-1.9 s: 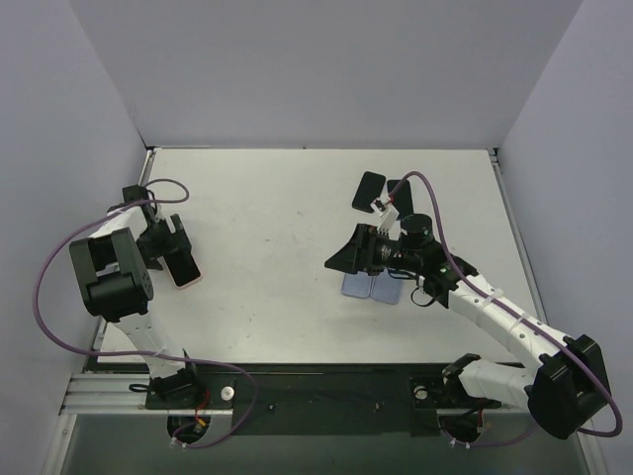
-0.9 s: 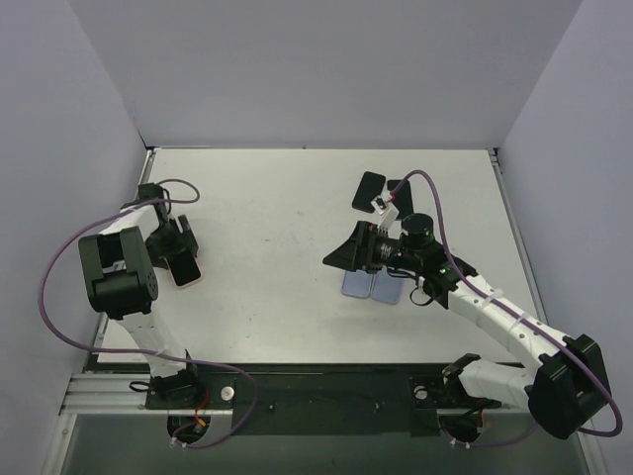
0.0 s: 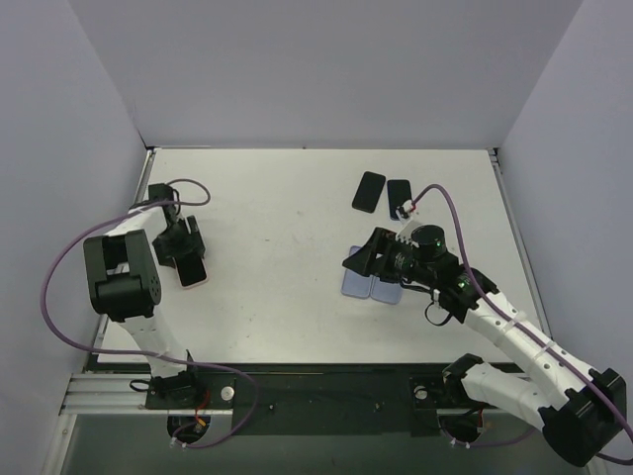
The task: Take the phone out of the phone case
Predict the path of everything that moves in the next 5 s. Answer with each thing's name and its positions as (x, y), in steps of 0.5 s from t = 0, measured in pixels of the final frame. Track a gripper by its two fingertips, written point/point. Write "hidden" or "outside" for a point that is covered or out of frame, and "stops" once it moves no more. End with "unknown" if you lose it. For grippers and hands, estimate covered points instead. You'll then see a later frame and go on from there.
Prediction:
black phone with purple edge: (189, 265) (222, 252) (282, 264) (290, 264) (293, 265) (305, 268) (350, 266) (332, 299) (316, 315) (311, 318) (302, 284)
pink phone case: (189, 265) (222, 252) (283, 264) (291, 264) (294, 265) (305, 268) (350, 265) (332, 299) (316, 315) (311, 318) (302, 284)
robot's left gripper: (176, 266)/(201, 258) (213, 255)/(232, 238) (277, 272)/(283, 250) (285, 273)/(288, 249) (289, 275)/(289, 249) (287, 282)/(285, 256) (275, 273)/(286, 258) (301, 285)/(314, 295) (317, 307)/(322, 317) (318, 320)/(318, 321) (305, 273)/(307, 273)
robot's right gripper: (345, 263)/(362, 267) (336, 280)/(357, 280) (307, 283)/(330, 276) (299, 278)/(320, 271) (297, 278)/(301, 276) (313, 276)/(317, 275) (357, 275)/(361, 274) (341, 312)/(344, 310) (328, 322)/(329, 320) (324, 326)/(327, 320) (296, 300)/(307, 299)

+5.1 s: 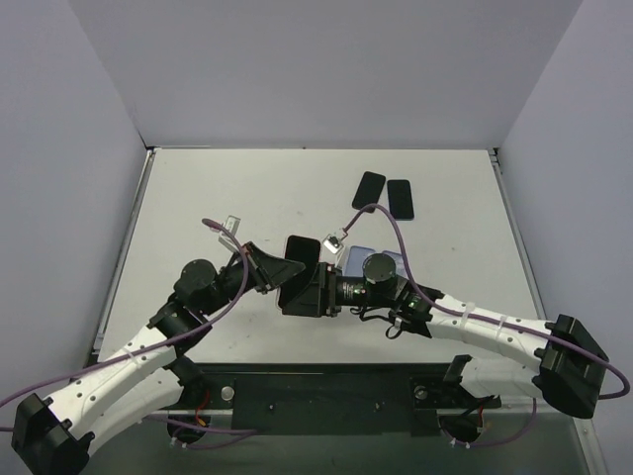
black phone with purple edge: (299, 272) (290, 264) (286, 262) (283, 265) (280, 269) (278, 271) (278, 266) (275, 262) (266, 263) (258, 261) (257, 254)
pink phone case: (299, 272) (290, 264) (286, 262) (283, 265) (280, 269) (278, 271) (278, 266) (275, 262) (266, 263) (258, 261) (257, 254)
robot's left gripper: (302, 264)/(303, 263) (288, 248)/(289, 247) (284, 251)/(286, 247) (287, 243)/(289, 240) (290, 241)/(289, 239) (290, 241)/(290, 241) (292, 235)/(292, 234) (289, 232)/(289, 231) (284, 232)/(283, 231) (276, 228)/(274, 227) (279, 229)/(276, 227)
robot's right gripper: (284, 308)/(292, 307) (281, 293)/(284, 294) (281, 293)/(281, 293) (282, 296)/(283, 295) (286, 305)/(287, 304) (280, 304)/(281, 303) (290, 296)/(291, 294) (289, 306)/(289, 304) (284, 311)/(283, 309) (276, 312)/(274, 308) (280, 308)/(278, 303)

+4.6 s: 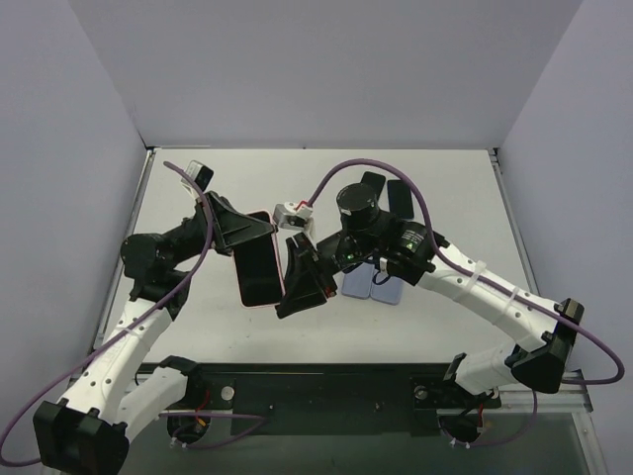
black phone with purple edge: (257, 259) (257, 252) (257, 244) (251, 238) (250, 238) (250, 240) (252, 244) (254, 243) (262, 243) (267, 250) (267, 252)
pink phone case: (257, 259) (257, 252) (257, 244) (251, 238) (250, 238) (250, 240) (252, 244) (255, 243) (263, 243) (268, 250) (267, 252)
robot's left gripper: (277, 227)/(274, 226) (279, 228)/(276, 226) (262, 210)/(259, 208) (242, 204)/(239, 203) (239, 204)/(236, 203) (240, 205)/(238, 203) (248, 210)/(245, 208) (248, 209)/(244, 207) (260, 208)/(257, 205) (266, 217)/(264, 215) (269, 217)/(267, 215)
robot's right gripper: (276, 311)/(274, 307) (281, 304)/(281, 298) (269, 296)/(282, 286) (272, 275)/(280, 268) (266, 271)/(273, 266) (256, 272)/(260, 269) (259, 283)/(261, 278) (264, 284)/(265, 278) (275, 281)/(283, 278) (324, 274)/(334, 272) (300, 268)/(305, 269)

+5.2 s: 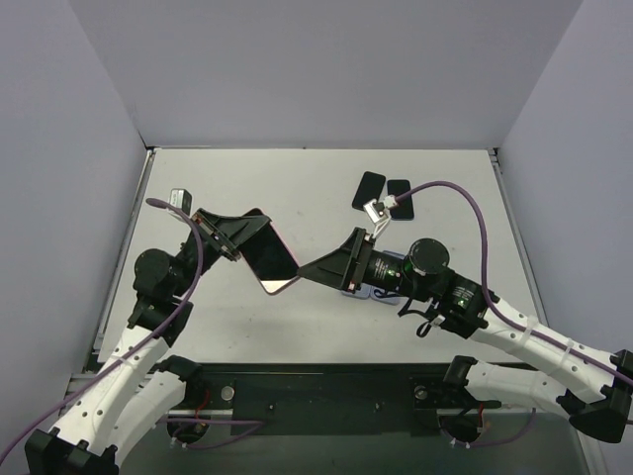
black phone with purple edge: (267, 251) (263, 247) (262, 250) (263, 249) (266, 247) (265, 241) (283, 219) (286, 217) (287, 216) (324, 237) (357, 244)
pink phone case: (267, 251) (263, 247) (262, 250) (263, 249) (266, 247) (265, 241) (283, 219) (286, 217) (287, 217) (289, 235) (314, 263)
robot's left gripper: (268, 218)/(267, 216) (263, 214)/(262, 212) (262, 217)/(261, 215) (262, 216)/(261, 214) (276, 218)/(276, 216) (267, 231)/(268, 227) (239, 238)/(246, 238) (259, 243)/(262, 241) (276, 245)/(278, 244) (275, 253)/(275, 252) (303, 280)/(304, 280)
robot's right gripper: (299, 270)/(304, 272) (291, 272)/(296, 273) (287, 275)/(293, 276) (284, 270)/(290, 271) (271, 264)/(274, 265) (263, 256)/(264, 257) (281, 229)/(281, 231) (284, 225)/(284, 227) (284, 224)/(284, 225) (316, 253)/(317, 254) (357, 257)/(359, 258)

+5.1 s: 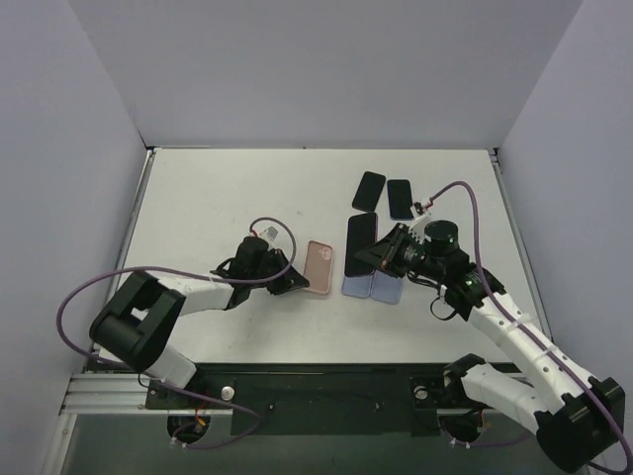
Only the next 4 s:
black phone with purple edge: (361, 244) (348, 205) (345, 196) (345, 193) stops
robot's left gripper: (305, 283)/(306, 282) (316, 283)/(317, 283) (297, 286)/(314, 278) (283, 275)/(301, 269) (277, 277)/(295, 271) (276, 275)/(294, 268) (272, 269)/(291, 263) (236, 240)/(257, 238) (187, 227)/(212, 227)
robot's right gripper: (357, 255)/(359, 256) (344, 214)/(346, 215) (335, 200)/(337, 202) (340, 195)/(343, 198) (343, 193)/(351, 200) (348, 194)/(360, 201) (355, 196)/(370, 203) (416, 240)/(453, 249) (473, 273)/(513, 287)

